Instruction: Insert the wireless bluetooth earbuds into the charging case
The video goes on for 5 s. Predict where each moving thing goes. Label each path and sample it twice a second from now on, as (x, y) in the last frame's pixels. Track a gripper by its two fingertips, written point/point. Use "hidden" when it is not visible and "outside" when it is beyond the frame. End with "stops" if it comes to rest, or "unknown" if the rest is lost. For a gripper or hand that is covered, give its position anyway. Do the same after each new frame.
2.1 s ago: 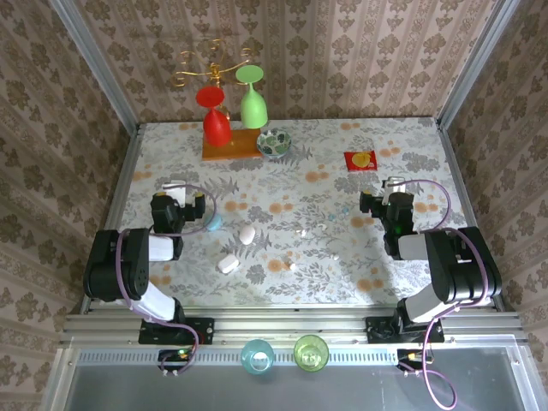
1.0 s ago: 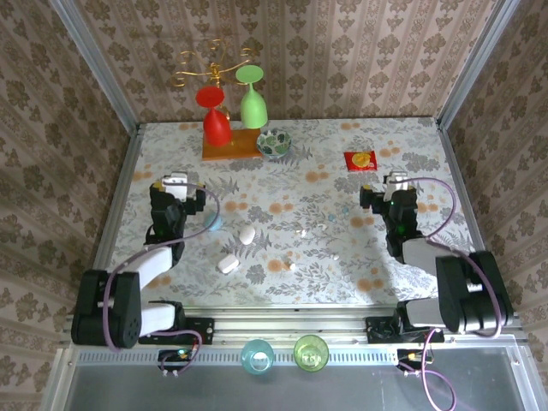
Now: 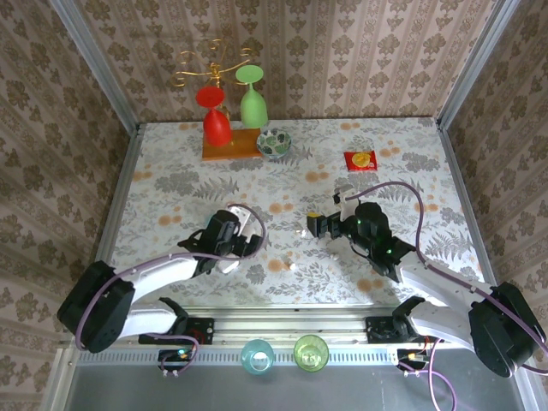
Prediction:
white oval charging case: (247, 235) (247, 235) (257, 233) (268, 232) (279, 230) (281, 215) (281, 198) (282, 193) (283, 192) stops
robot's left gripper: (229, 224)/(256, 236) (236, 234)/(254, 242) (243, 234)/(252, 238) (266, 223)/(272, 231) (279, 223)/(283, 233) (279, 212)/(289, 239) (273, 184)/(287, 212) (277, 181)/(287, 204) (282, 185)/(287, 199) stops
robot's right gripper: (310, 213)/(336, 201) (309, 214)/(335, 203) (310, 212)/(336, 205) (304, 203)/(320, 210) (283, 220)/(289, 225) (284, 218)/(286, 220) (287, 190)/(287, 193) (289, 186)/(288, 190) stops

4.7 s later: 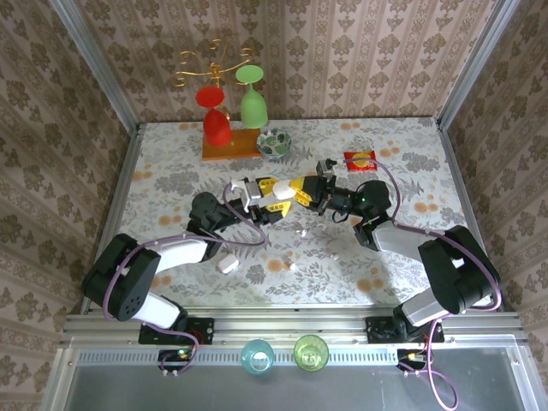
white oval charging case: (284, 189) (284, 189) (284, 188) (279, 193) (275, 197) (275, 199) (276, 202) (277, 202) (276, 200) (273, 198) (271, 197)
robot's left gripper: (283, 185)/(289, 202) (284, 183)/(290, 200) (285, 186)/(289, 197) (277, 190)/(280, 200) (276, 198)/(278, 209) (276, 199)/(279, 209) (277, 202)/(280, 212) (279, 205)/(281, 215) (278, 202)/(280, 213) (271, 195)/(274, 205) (274, 199)/(276, 209)
robot's right gripper: (291, 185)/(290, 188) (291, 185)/(290, 188) (292, 182)/(289, 190) (302, 187)/(310, 185) (279, 214)/(290, 189) (277, 211)/(289, 186) (281, 201)/(295, 178) (283, 188)/(299, 169) (285, 188)/(300, 167) (308, 189)/(328, 181) (293, 200)/(307, 189)

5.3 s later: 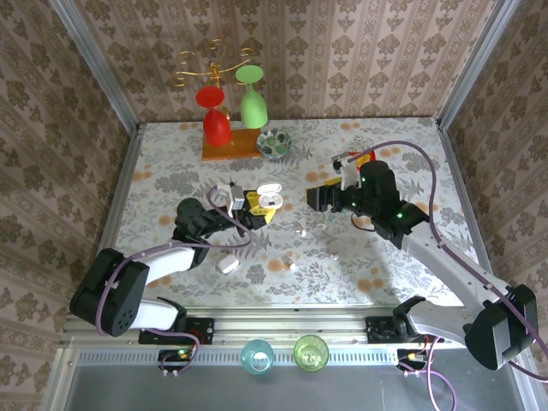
white earbud: (335, 257) (335, 257) (335, 257) (335, 256) (334, 255) (334, 254) (332, 254) (329, 254) (327, 253) stops
robot's right gripper: (306, 191)/(324, 184) (336, 229)/(355, 236) (334, 253)/(343, 262) (330, 248)/(337, 256) (331, 252)/(335, 257) (336, 250)/(339, 251) (327, 250)/(333, 252) (324, 250)/(332, 253) (324, 245)/(333, 249) (322, 247)/(330, 251) (319, 245)/(327, 249)

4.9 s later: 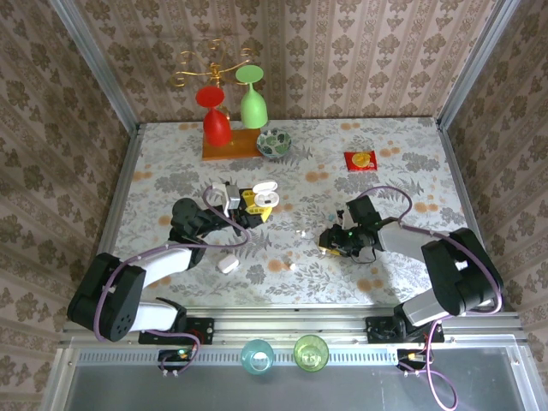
robot's right gripper: (319, 245)/(327, 248) (320, 246)/(326, 249) (319, 241)/(327, 244) (318, 243)/(326, 246) (318, 246)/(324, 248) (318, 247)/(322, 249) (318, 248)/(321, 249) (338, 222)/(341, 223) (344, 223)/(348, 223) (343, 224)/(347, 224) (322, 212)/(325, 212)

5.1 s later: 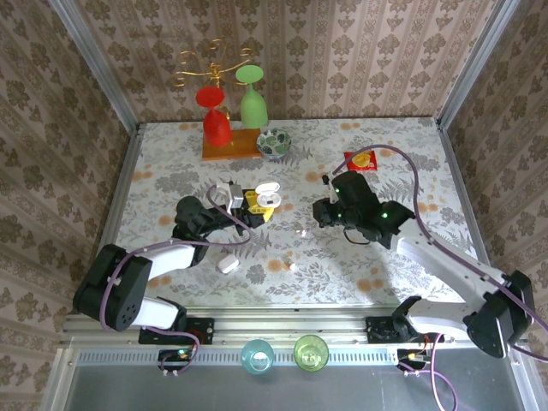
white oval charging case: (269, 196) (269, 197) (270, 197) (271, 198) (270, 198) (259, 189) (257, 187) stops
white earbud: hidden hidden hidden (277, 201) (274, 201) (264, 193) (262, 191) stops
robot's left gripper: (269, 198)/(272, 207) (272, 200)/(274, 210) (272, 200)/(274, 210) (272, 200)/(274, 209) (272, 199)/(274, 209) (259, 190)/(263, 200) (257, 189)/(261, 199) stops
robot's right gripper: (315, 208)/(319, 208) (289, 196)/(291, 194) (277, 196)/(279, 194) (278, 199)/(280, 197) (275, 203)/(281, 195) (301, 208)/(313, 201) (300, 247)/(311, 249) (271, 249)/(281, 250) (280, 254)/(290, 255) (285, 264)/(294, 265) (285, 265)/(294, 263)

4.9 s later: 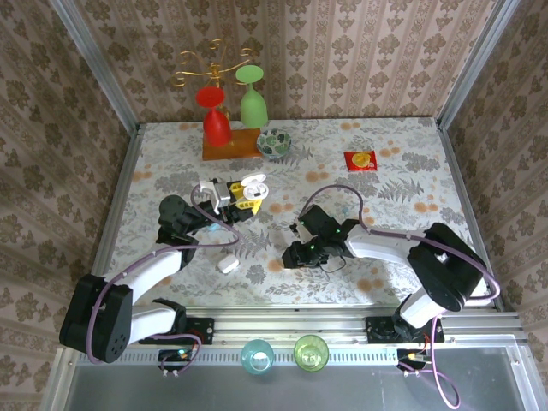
white oval charging case: (255, 187) (250, 182) (243, 178) (241, 176) (241, 176) (242, 176) (244, 176) (249, 177) (255, 180) stops
white earbud: (260, 190) (256, 186) (249, 182) (247, 179) (247, 179) (248, 179) (250, 178) hidden hidden hidden hidden
robot's left gripper: (256, 188)/(260, 199) (250, 185)/(255, 194) (243, 181)/(249, 190) (242, 179)/(248, 188) (242, 179)/(248, 187) (242, 179)/(248, 187) (243, 178)/(249, 187) (248, 177)/(254, 187) (255, 181)/(260, 191) stops
robot's right gripper: (285, 266)/(294, 265) (281, 266)/(288, 258) (282, 271)/(286, 261) (285, 270)/(288, 261) (286, 267)/(288, 263) (303, 254)/(306, 250) (307, 247)/(311, 244) (275, 204)/(279, 201) (248, 183)/(251, 182) stops

